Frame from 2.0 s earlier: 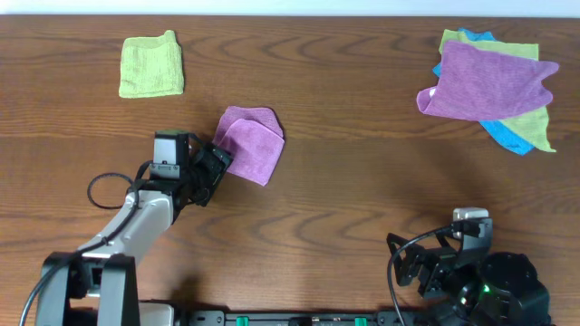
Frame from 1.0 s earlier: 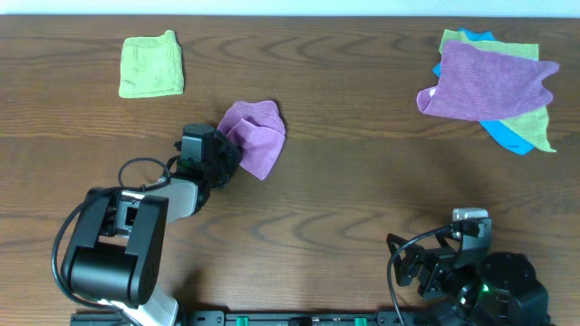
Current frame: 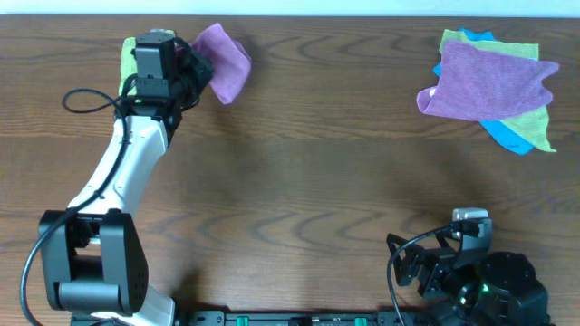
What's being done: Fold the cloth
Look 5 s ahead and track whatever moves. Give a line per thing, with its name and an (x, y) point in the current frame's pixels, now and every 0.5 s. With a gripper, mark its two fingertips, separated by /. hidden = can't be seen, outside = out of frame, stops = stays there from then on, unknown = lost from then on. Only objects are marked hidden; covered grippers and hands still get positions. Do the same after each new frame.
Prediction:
small folded purple cloth: (218, 61) (185, 34) (166, 24) (160, 34) (157, 49) (156, 55) stops
robot's left gripper: (204, 63)/(205, 62) (172, 35)/(173, 34) (154, 18)/(155, 18) (145, 32)/(146, 31) (148, 52)/(148, 51) (148, 70)/(152, 64) (137, 85)/(154, 63) (124, 81)/(147, 54) (110, 90)/(141, 60) (123, 84)/(159, 52) (113, 127)/(157, 100)

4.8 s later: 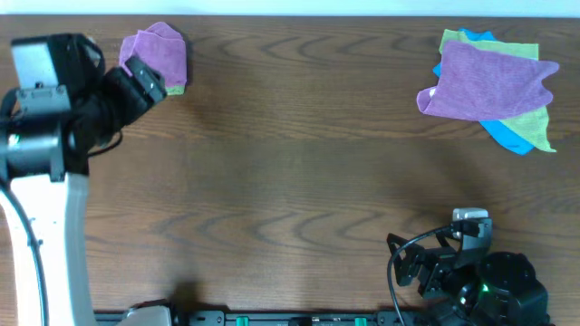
robot's left gripper: (120, 112)/(160, 82) (96, 138)/(147, 115) (113, 181)/(163, 169) (124, 214)/(172, 203) (128, 223)/(176, 215) (134, 234)/(181, 228) (136, 241)/(182, 235) stops
robot's right gripper: (389, 236)/(434, 233) (390, 236)/(435, 232) (390, 236)/(435, 232) (390, 236)/(435, 232) (390, 236)/(435, 232) (390, 236)/(435, 232) (390, 236)/(435, 232) (390, 236)/(435, 232) (408, 214)/(458, 216) (407, 216)/(455, 217) (406, 221)/(454, 218)

